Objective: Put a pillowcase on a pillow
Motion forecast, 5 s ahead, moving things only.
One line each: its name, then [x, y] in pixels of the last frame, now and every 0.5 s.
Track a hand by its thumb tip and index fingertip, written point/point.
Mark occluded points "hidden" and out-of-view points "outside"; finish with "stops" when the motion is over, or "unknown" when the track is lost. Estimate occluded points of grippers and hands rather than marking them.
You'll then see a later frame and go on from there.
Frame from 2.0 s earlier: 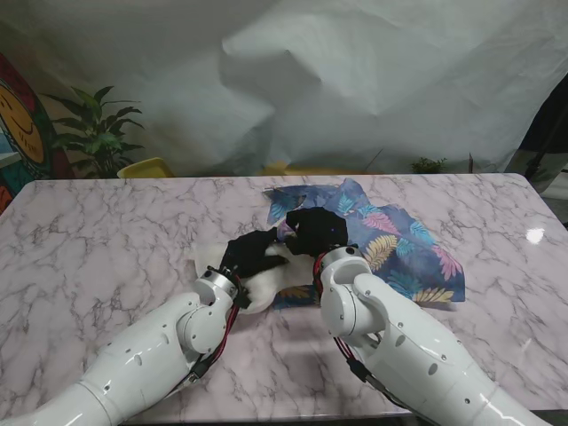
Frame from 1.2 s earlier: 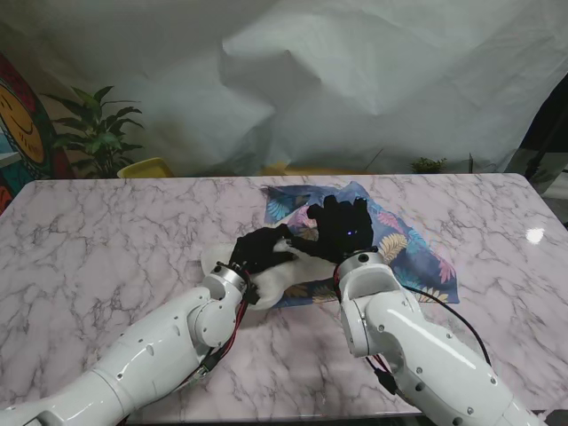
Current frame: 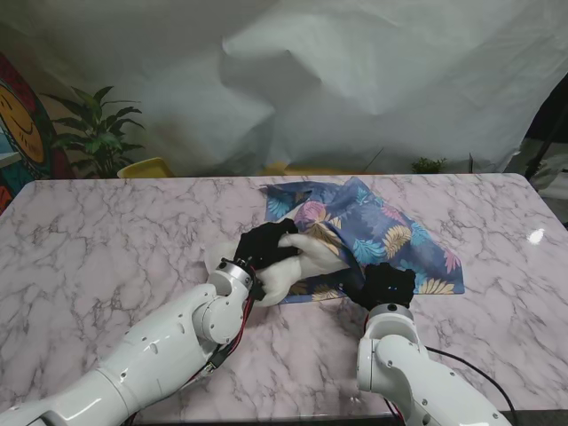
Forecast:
white pillow: [280, 256] [280, 256] [281, 255] [288, 252] [289, 252] [290, 254] [296, 258] [300, 261] [300, 270] [312, 291] [318, 302]
blue leaf-print pillowcase: [360, 241] [359, 239] [353, 240] [361, 248] [357, 245] [357, 248] [361, 247] [355, 240] [348, 233] [302, 232] [289, 234]
left robot hand: [302, 251]/[297, 231] [302, 252]/[296, 231] [301, 249]/[293, 228] [300, 246]/[301, 223] [300, 247]/[302, 224] [300, 248]/[303, 226] [308, 264]/[307, 241] [310, 269]/[308, 246] [314, 281]/[315, 253] [325, 285]/[323, 273] [327, 272]/[324, 264]
right robot hand: [343, 287]/[366, 268] [349, 274]/[369, 254] [346, 276]/[355, 251] [322, 281]/[329, 257] [320, 290]/[322, 269] [331, 286]/[327, 277] [341, 276]/[339, 265] [344, 270]/[344, 257] [348, 264]/[349, 254] [351, 246]/[354, 226] [346, 238]/[346, 229]

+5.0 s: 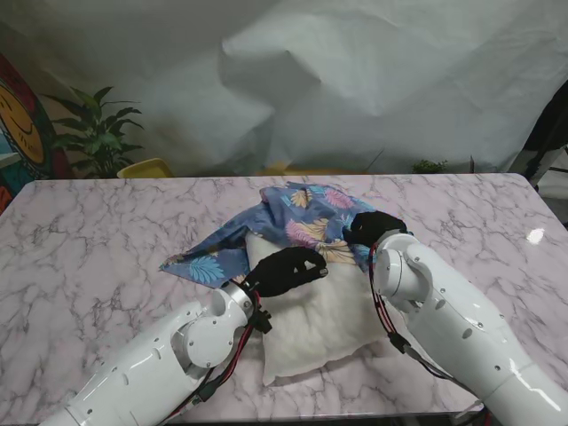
white pillow: [318, 302] [319, 302] [319, 302] [319, 298] [317, 278] [317, 268] [318, 263] [313, 260] [312, 255] [317, 242] [330, 233]
blue leaf-print pillowcase: [289, 234] [290, 235] [295, 236] [298, 235] [304, 228] [307, 229] [308, 231] [308, 231] [310, 234] [316, 238] [324, 242]
left robot hand: [327, 272]/[324, 264] [309, 243]/[307, 230] [280, 236]/[278, 209] [267, 237]/[264, 213] [261, 237]/[259, 214] [238, 242]/[234, 217] [230, 257]/[227, 230] [231, 245]/[229, 212] [236, 238]/[235, 213] [250, 237]/[248, 219] [271, 245]/[264, 225]
right robot hand: [346, 238]/[346, 229] [348, 238]/[366, 202] [318, 323]/[311, 259] [303, 361]/[280, 303] [318, 329]/[288, 288] [324, 311]/[298, 278] [320, 300]/[299, 268] [312, 292]/[292, 261] [312, 285]/[293, 252] [314, 268]/[301, 231] [315, 251]/[308, 212]

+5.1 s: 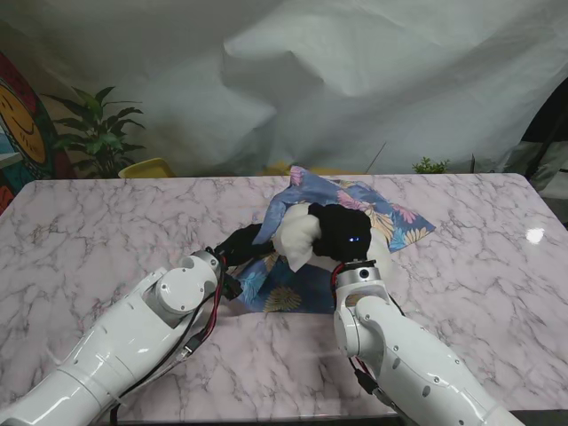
white pillow: [332, 231] [340, 226] [348, 225] [355, 224] [357, 220] [342, 222] [335, 219] [333, 226] [333, 229] [334, 230] [328, 228]
blue leaf-print pillowcase: [326, 242] [327, 250] [330, 253] [336, 249] [336, 248] [327, 248] [326, 249] [325, 256] [325, 257] [326, 258] [319, 254]
left robot hand: [274, 246]/[267, 226] [281, 260]/[270, 239] [286, 268]/[272, 247] [289, 271]/[277, 249] [294, 280]/[283, 255] [294, 278]/[282, 254] [293, 279]/[282, 255] [291, 279]/[278, 255] [290, 280]/[276, 256] [293, 283]/[280, 259] [299, 299]/[288, 274]
right robot hand: [315, 248]/[310, 209] [318, 233]/[320, 194] [322, 230]/[327, 193] [330, 238]/[335, 205] [333, 235]/[343, 204] [318, 248]/[333, 218] [319, 248]/[325, 218] [319, 259]/[323, 227] [310, 265]/[316, 218] [323, 284]/[330, 239] [340, 278]/[340, 239]

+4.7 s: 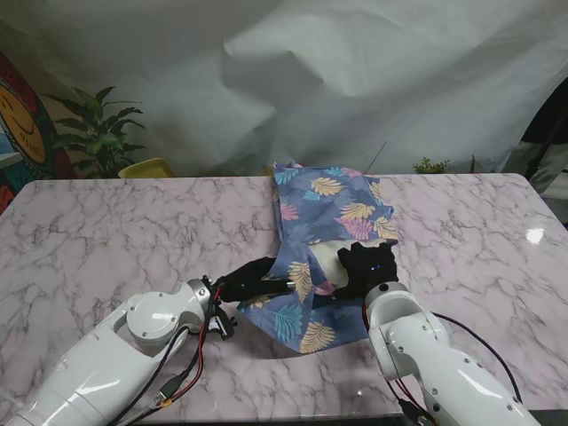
white pillow: [335, 231] [321, 226] [321, 227] [320, 227] [318, 227] [312, 227] [298, 230] [280, 236] [282, 237] [283, 237] [288, 238]
blue leaf-print pillowcase: [327, 258] [313, 251] [310, 255] [306, 260] [303, 263] [301, 264] [293, 266] [280, 270] stops
left robot hand: [295, 285]/[282, 261] [302, 311]/[292, 284] [297, 287]/[295, 267] [293, 262]/[298, 250] [292, 246]/[303, 238] [304, 254]/[318, 242] [303, 262]/[317, 247] [291, 268]/[303, 253] [292, 268]/[304, 254] [293, 268]/[304, 255] [296, 269]/[308, 258]
right robot hand: [333, 294]/[339, 253] [346, 265]/[340, 228] [346, 271]/[335, 237] [347, 276]/[330, 246] [346, 280]/[325, 253] [344, 278]/[323, 254] [347, 272]/[331, 249] [348, 269]/[339, 245] [317, 288]/[314, 259] [296, 292]/[297, 274] [303, 286]/[309, 277]

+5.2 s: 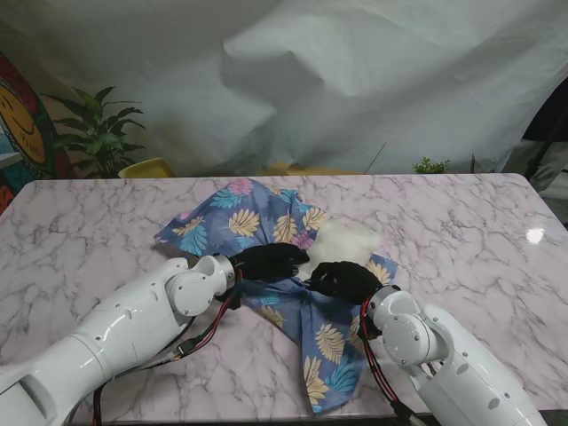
white pillow: [290, 238] [302, 248] [300, 246] [298, 246] [298, 247] [294, 252] [282, 258] [284, 260] [286, 261] [286, 264] [287, 266]
blue leaf-print pillowcase: [284, 272] [292, 284] [286, 275] [286, 277] [288, 283] [289, 288] [284, 292] [288, 293] [294, 287] stops
left robot hand: [297, 270]/[309, 259] [304, 278]/[315, 264] [301, 270]/[311, 256] [307, 240]/[316, 228] [344, 239]/[358, 226] [345, 262]/[361, 249] [328, 282]/[347, 275] [329, 285]/[348, 277] [327, 284]/[343, 273] [321, 283]/[338, 270] [319, 285]/[335, 273]
right robot hand: [306, 283]/[314, 279] [311, 297]/[341, 289] [324, 274]/[348, 270] [316, 280]/[337, 273] [306, 291]/[325, 282] [313, 291]/[334, 284] [325, 290]/[352, 300] [337, 294]/[361, 290] [331, 263]/[355, 260] [320, 239]/[340, 235] [319, 238]/[335, 233]

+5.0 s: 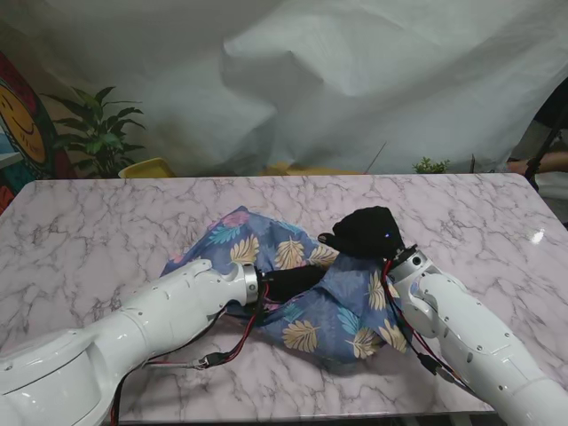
white pillow: [287, 266] [288, 270] [288, 271] [288, 271] [288, 271] [288, 271] [288, 271] [278, 270] [268, 270] [251, 271] [253, 271]
blue leaf-print pillowcase: [294, 285] [283, 285] [297, 298] [300, 300] [300, 303] [300, 303] [301, 298] [287, 288] [280, 287] [265, 290] [270, 288]
left robot hand: [319, 285]/[335, 273] [321, 302]/[337, 285] [326, 307]/[344, 292] [330, 309]/[349, 294] [337, 310]/[356, 301] [340, 311]/[359, 303] [334, 308]/[351, 297] [327, 297]/[340, 280] [328, 293]/[342, 272] [316, 280]/[332, 263] [297, 265]/[313, 254]
right robot hand: [319, 238]/[335, 233] [302, 246]/[313, 245] [318, 290]/[326, 282] [334, 264]/[324, 240] [377, 293]/[346, 284] [390, 307]/[365, 296] [388, 270]/[375, 256] [357, 250]/[345, 236] [345, 261]/[334, 256] [346, 265]/[352, 246] [351, 257]/[368, 230]

